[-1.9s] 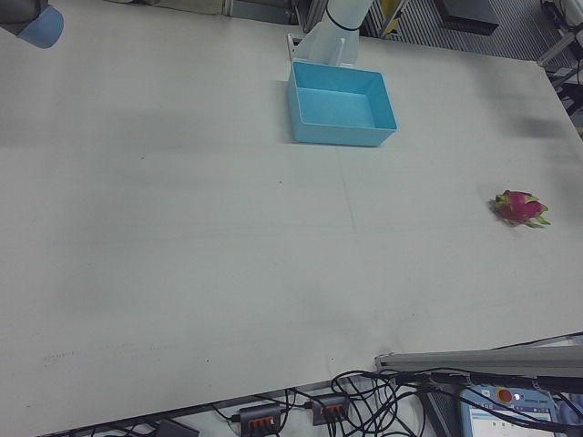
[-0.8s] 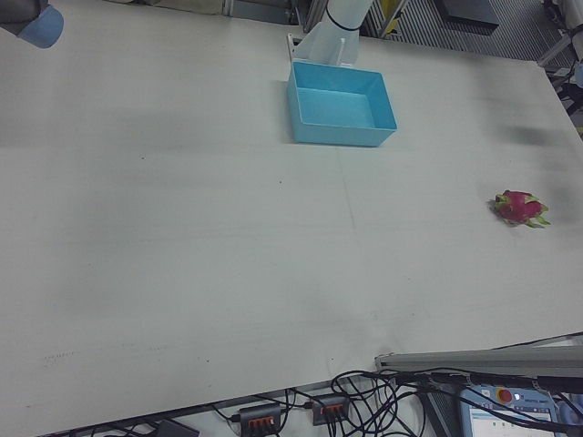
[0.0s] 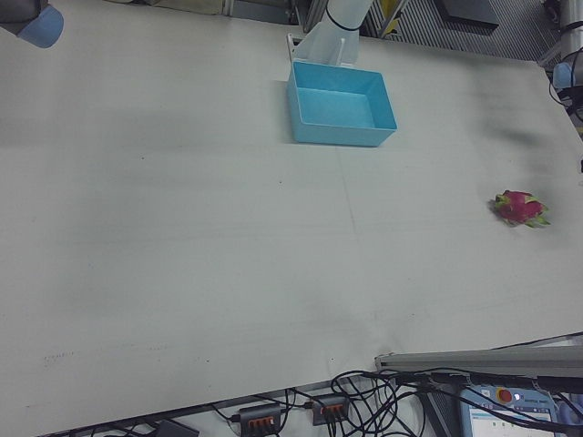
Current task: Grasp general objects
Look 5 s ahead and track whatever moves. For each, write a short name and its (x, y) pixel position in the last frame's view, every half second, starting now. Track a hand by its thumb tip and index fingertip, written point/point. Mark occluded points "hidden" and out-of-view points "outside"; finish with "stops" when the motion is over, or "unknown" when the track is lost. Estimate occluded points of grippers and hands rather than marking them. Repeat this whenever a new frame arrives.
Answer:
white five-fingered robot hand: outside (552, 192)/(562, 205) (545, 197)/(558, 209) (533, 203)/(551, 216) (522, 209)/(543, 223) (516, 210)/(538, 224) (512, 211)/(534, 224) (509, 213)/(530, 225) (508, 213)/(529, 225) (503, 214)/(519, 223) (498, 215)/(511, 222)

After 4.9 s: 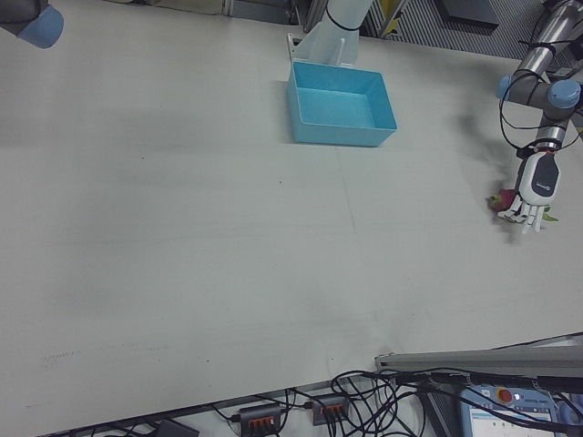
pink dragon fruit: (518, 204) (518, 204) (518, 204) (517, 204) (517, 198) (519, 187) (522, 174) (478, 133) (430, 91) (383, 48) (372, 43)
white five-fingered robot hand: (498, 215)/(511, 222) (497, 215)/(511, 222) (496, 214)/(510, 221) (496, 214)/(510, 220) (494, 207)/(508, 216) (496, 194)/(509, 204) (501, 178)/(511, 188) (460, 129)/(464, 141) (415, 77)/(413, 93) (371, 26)/(362, 44) (361, 20)/(351, 39)

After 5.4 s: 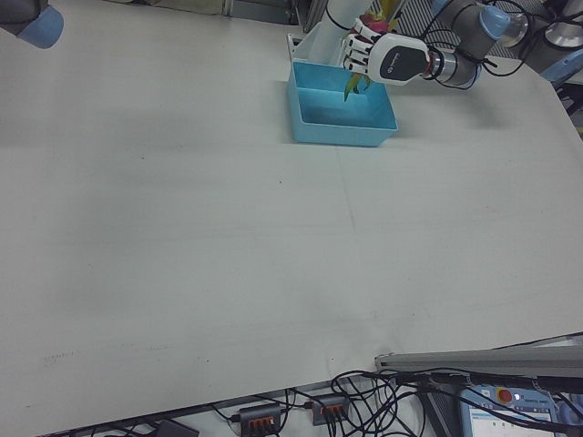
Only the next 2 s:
pink dragon fruit: (368, 43) (377, 44) (386, 45) (363, 68) (335, 93)
white five-fingered robot hand: (356, 20)/(346, 39) (361, 23)/(354, 40) (367, 25)/(363, 40) (380, 34)/(376, 47) (393, 43)/(390, 56)

